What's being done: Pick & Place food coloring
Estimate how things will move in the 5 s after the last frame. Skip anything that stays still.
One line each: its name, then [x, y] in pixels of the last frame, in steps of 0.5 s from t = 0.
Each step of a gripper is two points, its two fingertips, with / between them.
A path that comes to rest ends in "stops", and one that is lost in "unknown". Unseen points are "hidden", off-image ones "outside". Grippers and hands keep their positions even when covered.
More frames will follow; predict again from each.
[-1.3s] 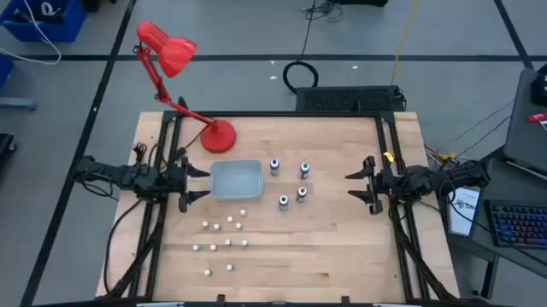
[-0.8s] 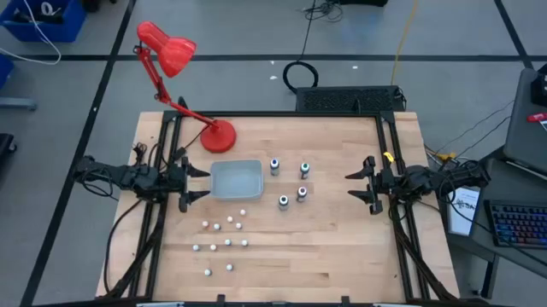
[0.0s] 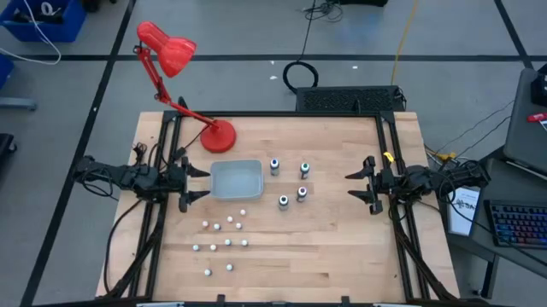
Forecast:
robot's left gripper: [212, 175]/[212, 192] [212, 175]/[212, 192] [212, 175]/[212, 192] [212, 175]/[212, 192] [212, 175]/[212, 192] [212, 175]/[212, 192] [209, 164]/[212, 182] [213, 170]/[214, 187] [235, 192]/[235, 207] [242, 208]/[241, 222] [244, 203]/[244, 217]

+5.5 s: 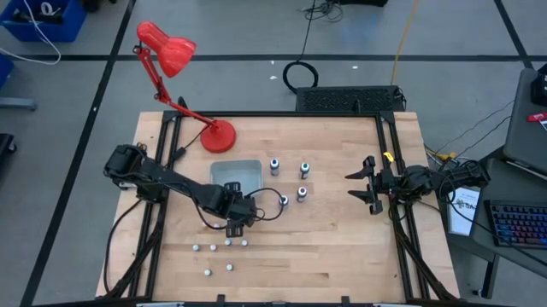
robot's left gripper: [242, 204]/[243, 218] [244, 205]/[244, 219] [244, 203]/[245, 217] [244, 204]/[245, 218] [244, 208]/[244, 216] [244, 211]/[244, 215] [244, 212]/[244, 216] [247, 213]/[247, 217] [241, 209]/[241, 212] [222, 172]/[222, 175] [212, 174]/[213, 177]

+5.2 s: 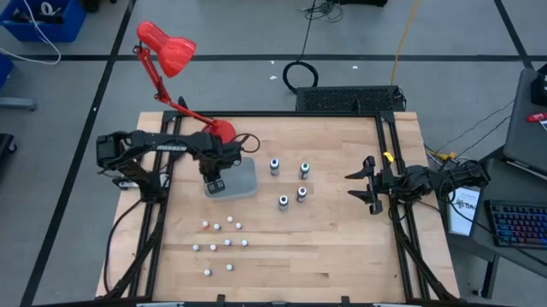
robot's left gripper: [209, 177]/[210, 180] [210, 178]/[211, 180] [208, 178]/[209, 180] [205, 166]/[207, 169] [244, 209]/[243, 214] [235, 216]/[235, 230] [229, 211]/[229, 225] [228, 211]/[227, 224] [230, 213]/[229, 224] [229, 215]/[229, 222] [223, 213]/[223, 220]

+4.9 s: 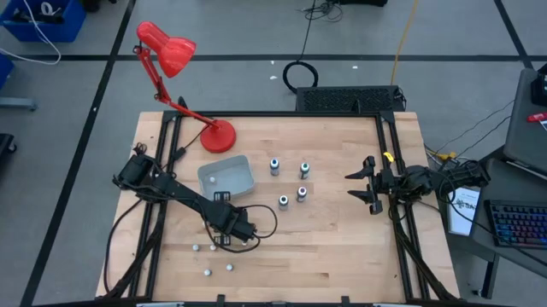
robot's left gripper: [223, 213]/[222, 220] [224, 214]/[224, 221] [225, 214]/[225, 221] [229, 215]/[229, 223] [230, 215]/[229, 222] [230, 215]/[229, 222] [229, 218]/[229, 221] [232, 212]/[232, 215] [225, 166]/[226, 169] [227, 169]/[228, 172] [238, 172]/[238, 175]

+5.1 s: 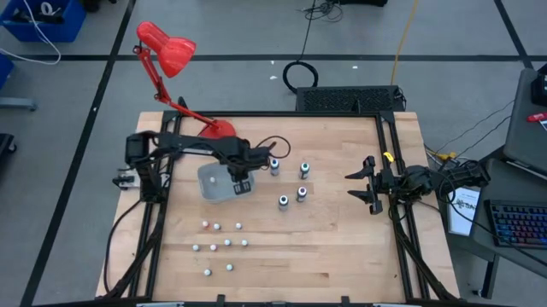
robot's left gripper: [238, 173]/[239, 176] [237, 173]/[238, 176] [239, 173]/[239, 177] [241, 172]/[242, 176] [240, 169]/[241, 173] [237, 172]/[239, 176] [238, 170]/[240, 176] [235, 166]/[239, 181] [234, 157]/[239, 172] [224, 190]/[226, 208] [232, 209]/[232, 224]

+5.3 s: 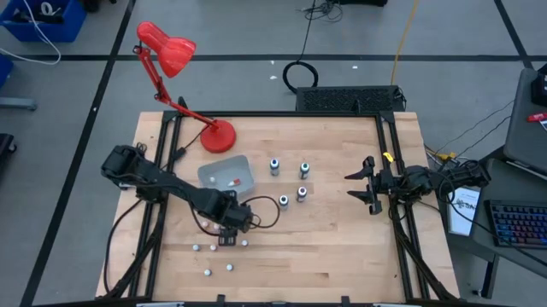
robot's left gripper: [236, 214]/[235, 229] [239, 218]/[238, 232] [239, 219]/[238, 232] [240, 221]/[240, 231] [240, 223]/[240, 229] [240, 224]/[239, 228] [235, 187]/[236, 192] [226, 176]/[228, 179] [223, 179]/[225, 182] [226, 181]/[228, 184] [225, 181]/[229, 188]

